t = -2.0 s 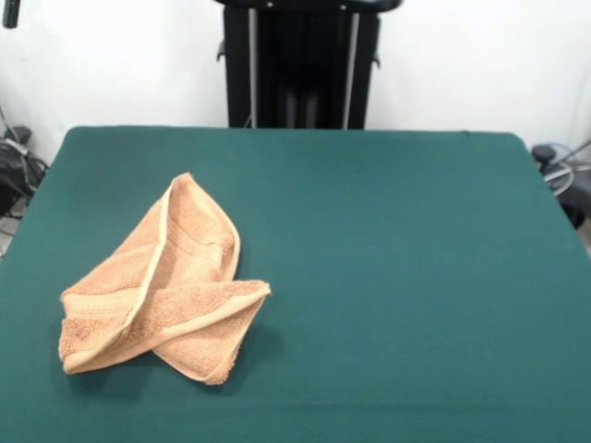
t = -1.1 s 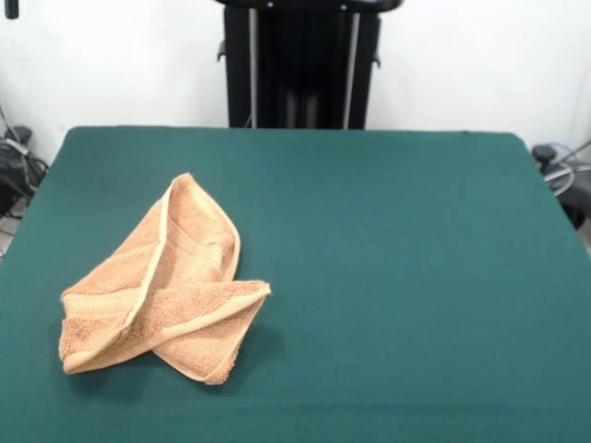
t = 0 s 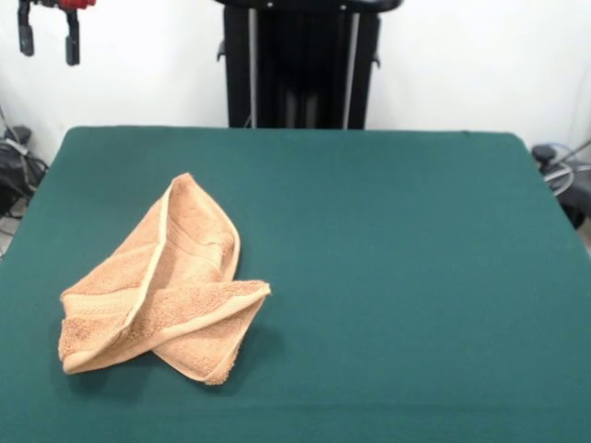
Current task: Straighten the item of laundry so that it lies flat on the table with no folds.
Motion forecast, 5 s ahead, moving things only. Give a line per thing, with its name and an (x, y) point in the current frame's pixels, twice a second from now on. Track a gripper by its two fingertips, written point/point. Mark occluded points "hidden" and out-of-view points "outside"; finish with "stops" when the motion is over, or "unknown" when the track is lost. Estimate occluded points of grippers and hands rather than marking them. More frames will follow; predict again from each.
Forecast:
red gripper with black fingers: (28, 54)/(73, 64) (41, 58)/(87, 68) (67, 70)/(113, 79) (95, 92)/(141, 100) (98, 103)/(145, 113) (78, 99)/(126, 112) (39, 87)/(90, 104) (52, 103)/(101, 120) (73, 120)/(120, 135) (80, 122)/(129, 138) (85, 124)/(134, 139)

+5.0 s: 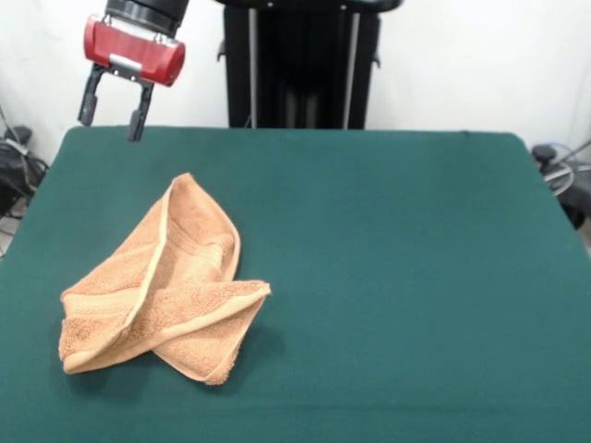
red gripper with black fingers: (85, 124)/(134, 139) (101, 128)/(149, 143) (127, 145)/(175, 159) (145, 162)/(193, 174) (154, 174)/(201, 186) (140, 171)/(187, 184) (139, 182)/(184, 195) (148, 185)/(191, 197) (149, 185)/(192, 197) (151, 178)/(192, 189) (156, 180)/(197, 191)

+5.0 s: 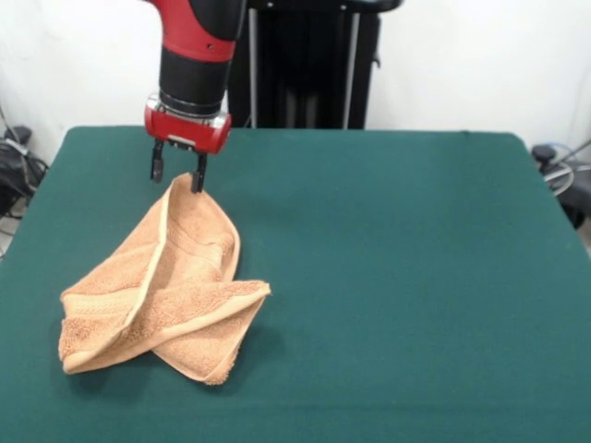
orange towel: (165, 290) (165, 290) (166, 291) (165, 292) (162, 299) (159, 305) (161, 322) stops
red gripper with black fingers: (156, 180)/(197, 191) (155, 181)/(196, 192) (163, 187)/(203, 197) (167, 192)/(199, 203) (166, 200)/(179, 207) (161, 205)/(175, 211) (180, 214)/(194, 221) (188, 210)/(201, 217) (192, 201)/(206, 209) (189, 197)/(203, 205) (182, 196)/(196, 203)

